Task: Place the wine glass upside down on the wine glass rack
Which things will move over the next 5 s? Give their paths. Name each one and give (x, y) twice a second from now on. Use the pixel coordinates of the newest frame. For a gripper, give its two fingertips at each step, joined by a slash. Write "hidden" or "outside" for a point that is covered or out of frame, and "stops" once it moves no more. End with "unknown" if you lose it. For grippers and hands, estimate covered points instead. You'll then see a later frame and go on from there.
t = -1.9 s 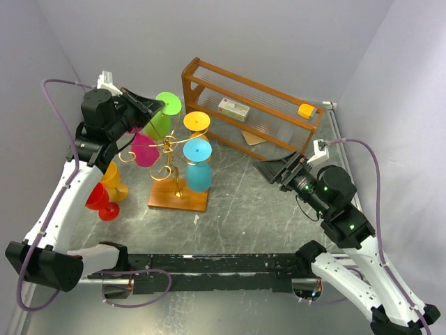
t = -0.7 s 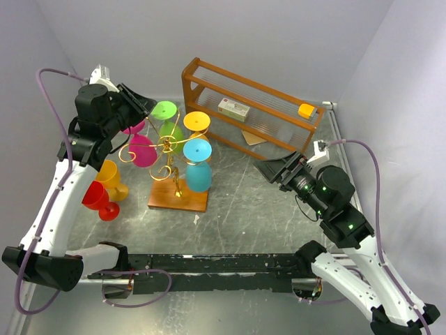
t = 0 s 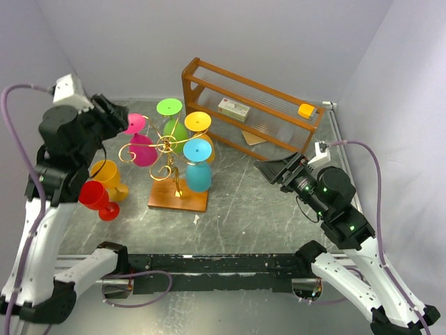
red wine glass: (98, 200) (98, 200) (98, 200) (98, 200) (98, 199) (98, 197) (80, 185) (64, 167) (95, 138) (144, 120) (171, 101)
robot's left gripper: (110, 114)/(126, 108) (88, 165)/(103, 158) (89, 186)/(102, 177) (97, 195)/(108, 186) (102, 195)/(108, 189) (101, 193)/(101, 193) (76, 177)/(76, 177) (47, 157)/(47, 157) (79, 134)/(79, 134) (138, 116)/(138, 116) (149, 96)/(149, 96)
robot's right gripper: (256, 162)/(266, 167) (258, 164)/(268, 169) (266, 157)/(276, 162) (267, 157)/(277, 163) (270, 156)/(280, 163) (271, 156)/(281, 163) (267, 156)/(277, 163) (256, 147)/(267, 155) (254, 145)/(263, 151) (244, 129)/(250, 135) (215, 123)/(220, 131)

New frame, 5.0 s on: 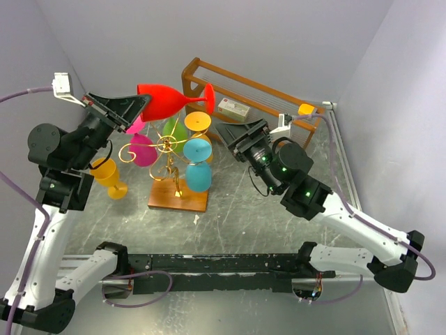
red wine glass: (171, 101) (178, 105) (182, 110) (185, 117) (188, 118) (196, 125) (198, 147) (185, 187) (175, 208) (174, 210) (178, 212)
robot's left gripper: (149, 96)/(149, 96) (157, 99)/(157, 99) (161, 109)/(161, 109) (163, 118)/(163, 118) (168, 125)/(168, 125) (168, 131)/(168, 129) (146, 137)/(152, 141) (143, 151)/(150, 149) (148, 180)/(153, 175) (158, 196)/(161, 191) (166, 195)/(166, 195)
robot's right gripper: (215, 123)/(220, 130) (205, 101)/(206, 111) (203, 102)/(203, 106) (208, 108)/(208, 109) (209, 101)/(210, 106) (211, 103)/(211, 103) (221, 119)/(221, 119) (175, 181)/(176, 179) (166, 201)/(167, 200) (167, 203)/(168, 202) (171, 206)/(172, 205)

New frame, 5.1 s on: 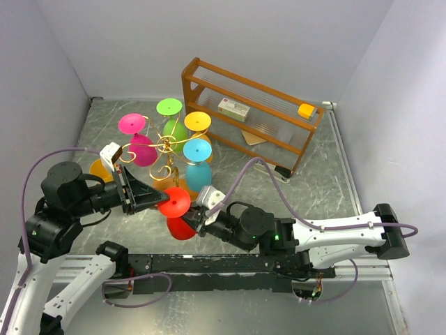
red wine glass: (178, 213) (178, 203) (178, 188) (169, 176) (164, 175) (158, 179) (155, 182) (157, 186) (160, 185) (164, 185) (169, 184)
robot's left gripper: (168, 194)/(168, 194) (170, 185)/(170, 185) (170, 171)/(170, 171) (161, 159)/(161, 159) (156, 158)/(156, 158) (151, 162)/(151, 162) (148, 163)/(148, 163) (147, 170)/(147, 170) (154, 166)/(154, 166) (149, 167)/(154, 159) (126, 153)/(139, 144)
robot's right gripper: (172, 207)/(173, 205) (182, 216)/(193, 194) (184, 229)/(192, 204) (183, 227)/(191, 203) (181, 216)/(195, 196) (187, 204)/(205, 190) (189, 201)/(207, 188) (190, 200)/(208, 188) stops

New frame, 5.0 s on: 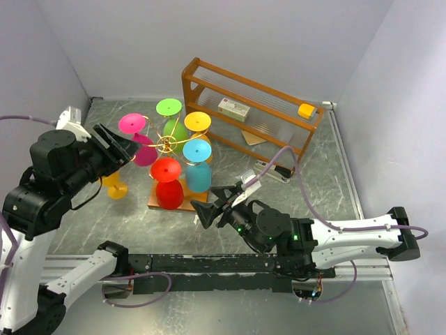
yellow wine glass: (109, 177) (109, 177) (109, 177) (109, 177) (113, 179) (89, 150) (67, 132) (93, 135) (146, 143) (158, 141) (164, 139)
robot's left gripper: (127, 153)/(140, 144) (85, 154)/(101, 145) (92, 169)/(101, 164) (91, 182)/(104, 173) (98, 182)/(98, 182) (73, 157)/(73, 157) (48, 142)/(48, 142) (68, 140)/(68, 140) (123, 137)/(123, 137) (142, 134)/(142, 134) (143, 134)/(143, 134)
robot's right gripper: (192, 199)/(210, 188) (193, 200)/(211, 189) (195, 201)/(212, 190) (195, 203)/(212, 191) (194, 203)/(212, 191) (184, 199)/(202, 186) (178, 189)/(195, 180) (189, 165)/(203, 165) (194, 138)/(201, 144) (189, 135)/(191, 144) (186, 128)/(186, 135)

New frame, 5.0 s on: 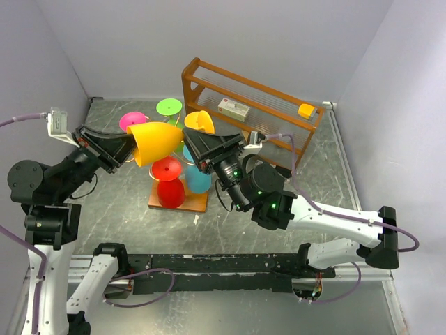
yellow wine glass: (164, 139) (169, 142) (170, 144) (194, 141) (184, 139) (168, 136) (153, 138) (146, 139) (142, 138) (134, 133) (113, 142)
robot's left gripper: (143, 134)/(143, 134) (149, 143)/(149, 143) (150, 146)/(150, 146) (146, 144)/(151, 158) (139, 120)/(140, 128) (133, 121)/(128, 126) (138, 125)/(133, 125) (131, 126)/(131, 126) (130, 125)/(130, 125) (123, 124)/(123, 124) (93, 125)/(93, 125)
robot's right gripper: (186, 128)/(186, 135) (191, 124)/(190, 128) (193, 124)/(193, 124) (220, 116)/(220, 116) (195, 112)/(196, 111) (164, 123)/(165, 121) (146, 133)/(147, 131) (136, 137)/(137, 135) (134, 134)/(135, 132) (137, 156)/(151, 126) (169, 156)/(186, 126)

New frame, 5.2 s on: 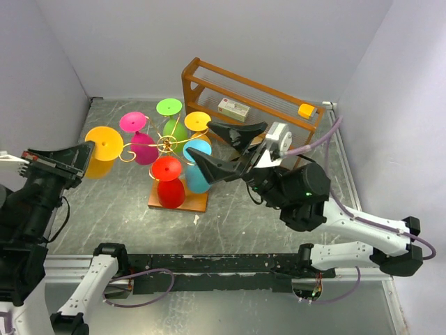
yellow wine glass: (101, 153) (116, 183) (125, 182) (133, 176) (142, 166) (138, 158) (129, 156) (123, 159) (125, 164) (128, 168) (130, 170)
robot's left gripper: (92, 140)/(92, 140) (113, 165)/(113, 165) (117, 168)/(117, 168) (123, 161)/(123, 161) (129, 151)/(129, 151) (126, 142)/(126, 142) (117, 140)/(117, 140) (110, 145)/(110, 145) (112, 148)/(112, 148) (122, 150)/(122, 150) (123, 154)/(124, 154)
robot's right gripper: (189, 146)/(208, 123) (221, 156)/(239, 145) (222, 166)/(239, 159) (220, 172)/(237, 166) (219, 177)/(234, 172) stops

